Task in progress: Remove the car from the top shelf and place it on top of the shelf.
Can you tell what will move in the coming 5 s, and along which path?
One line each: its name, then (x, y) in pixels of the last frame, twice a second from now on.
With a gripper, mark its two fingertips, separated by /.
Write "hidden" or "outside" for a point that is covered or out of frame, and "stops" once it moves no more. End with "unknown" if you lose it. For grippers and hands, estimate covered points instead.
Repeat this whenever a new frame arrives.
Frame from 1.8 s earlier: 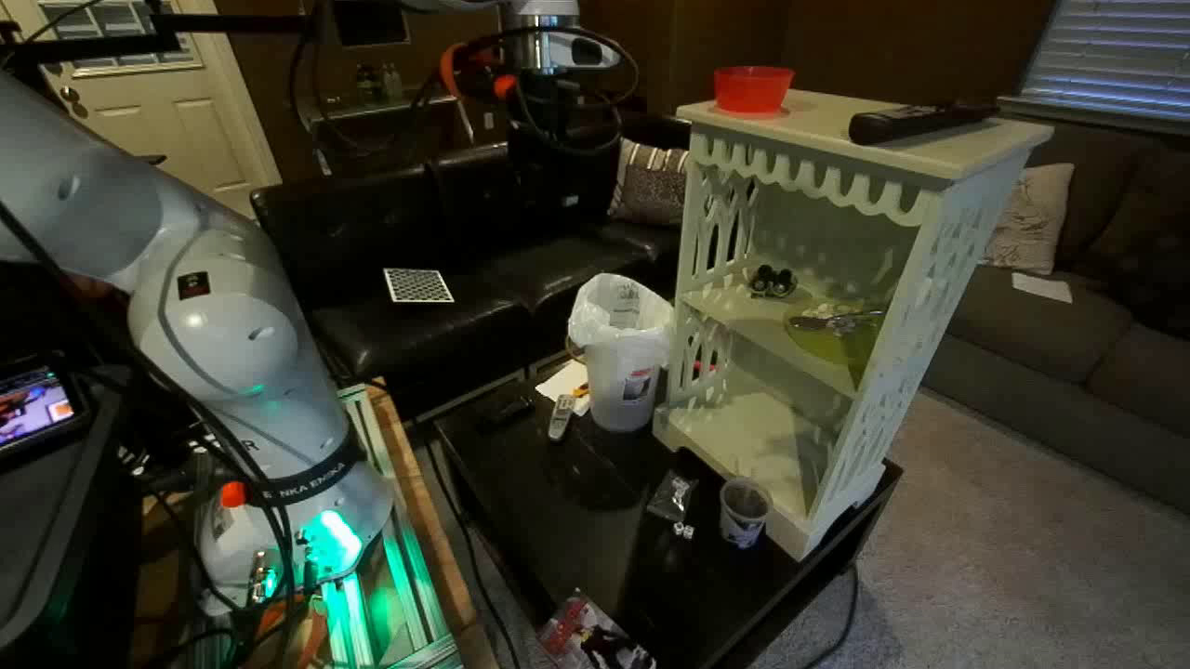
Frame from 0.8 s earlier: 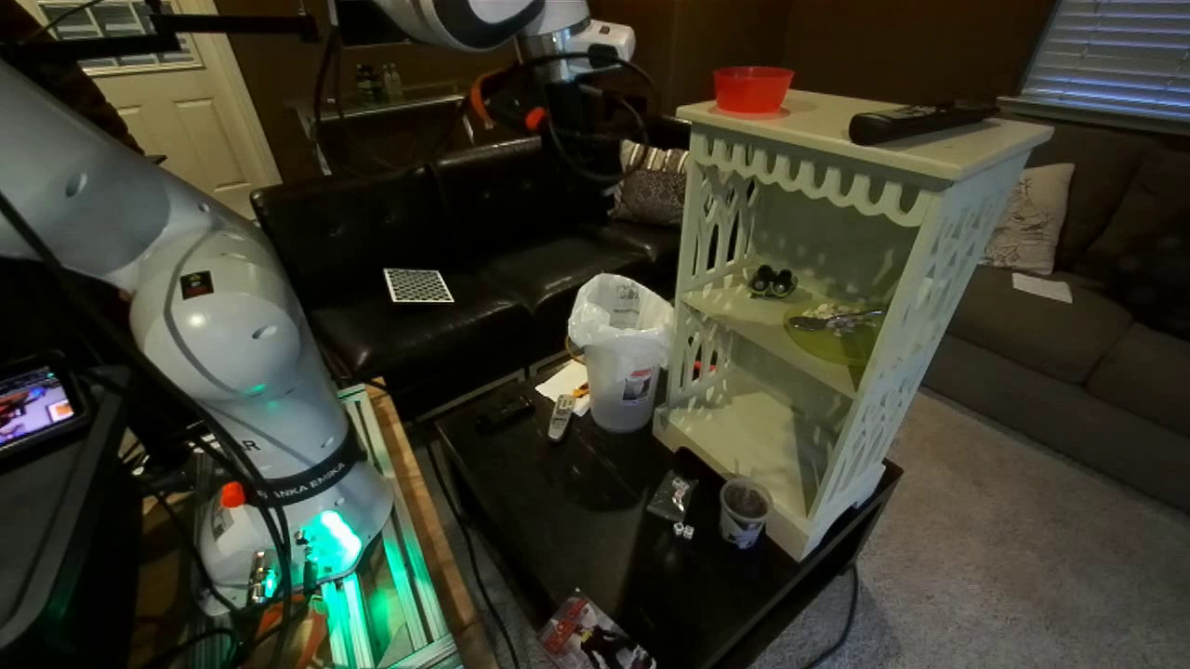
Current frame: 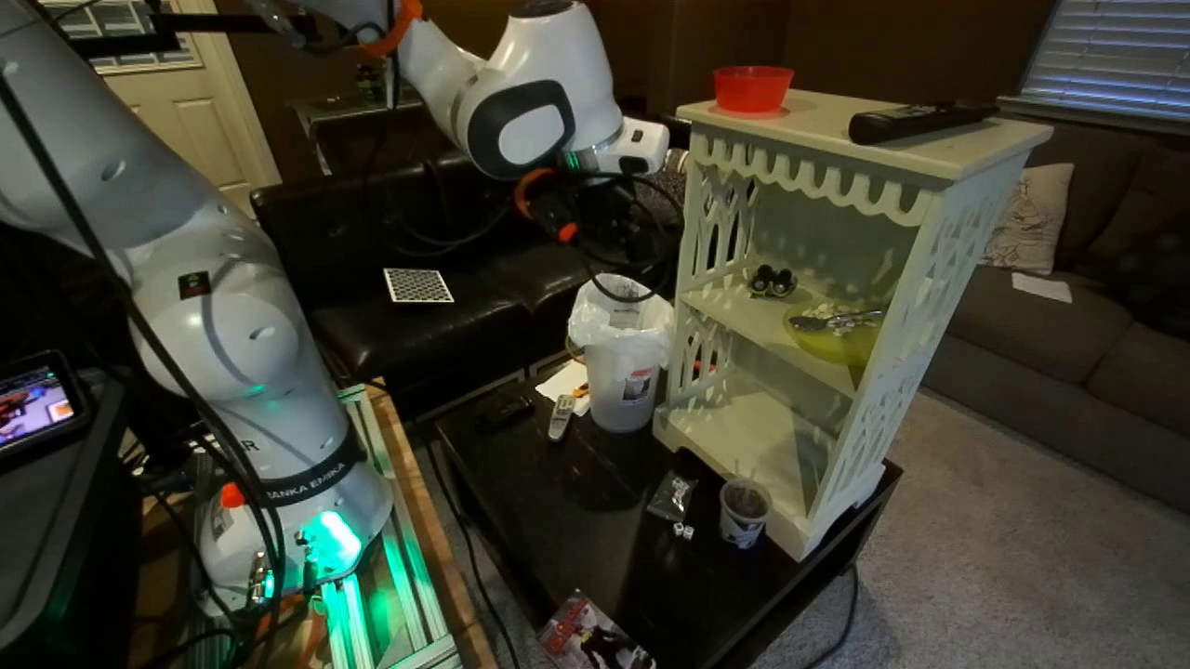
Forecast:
gripper: (649, 276)/(620, 248) (716, 250)/(677, 228) (710, 306)/(673, 286) (717, 293)/(679, 273) (759, 275)/(718, 260) (786, 286)/(743, 275) (777, 304)/(736, 292) (767, 296)/(727, 283) (771, 282)/(731, 270) stops

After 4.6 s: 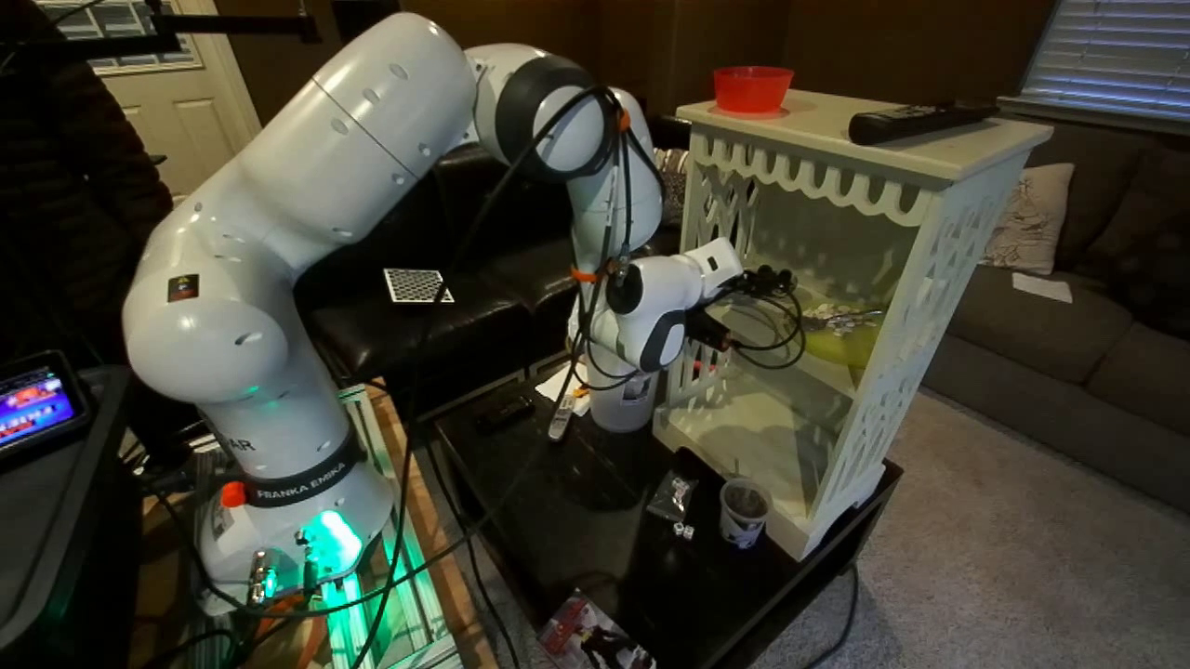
black and green toy car: (772, 281) (772, 281) (773, 281) (770, 281) (782, 259) (761, 269) (712, 308) (733, 269) (777, 246) (839, 224) (874, 154)
gripper: (770, 277)/(732, 266) (771, 283)/(739, 273) (768, 282)/(750, 276) (766, 282)/(752, 277) (767, 267)/(752, 263) (768, 280)/(752, 275) (708, 309)/(692, 304) (714, 277)/(697, 274) (759, 237)/(741, 233) (811, 232)/(793, 226) (859, 130)/(841, 124)

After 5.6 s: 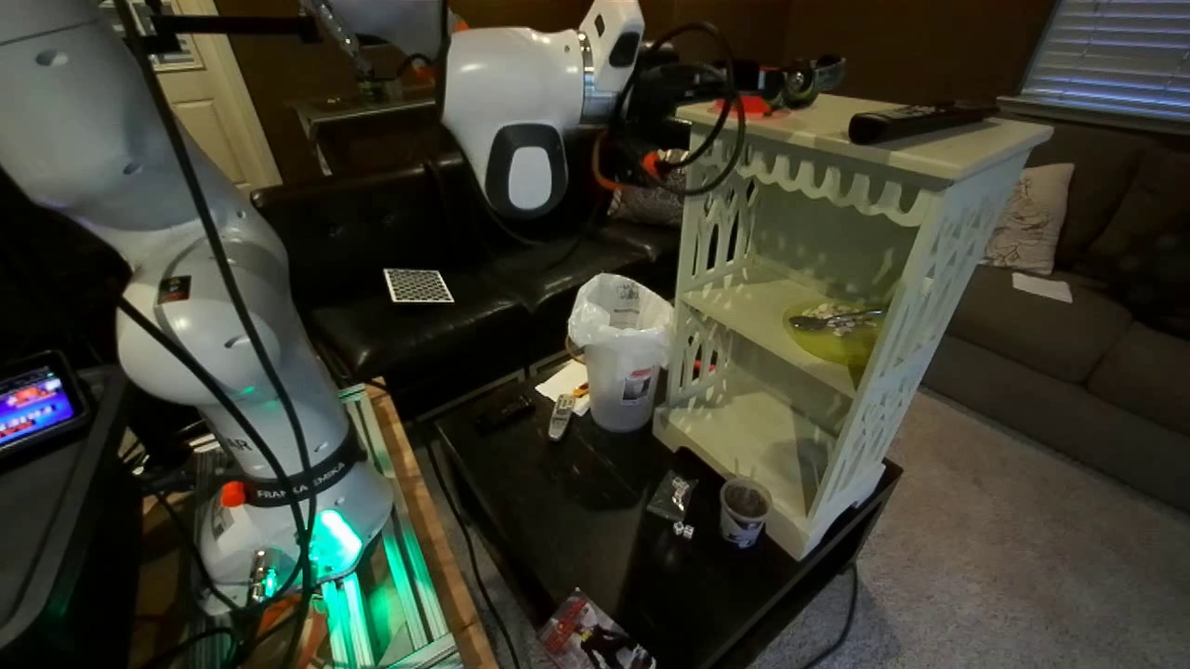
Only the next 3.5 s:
black and green toy car: (807, 80) (794, 31) (786, 24) (821, 7) (826, 33) (828, 62) (830, 86) (833, 95)
gripper: (779, 75)/(762, 79) (770, 25)/(753, 33) (771, 16)/(752, 25) outside (829, 6)/(807, 15) (825, 64)/(804, 69) (836, 65)/(815, 69) (833, 76)/(810, 80)

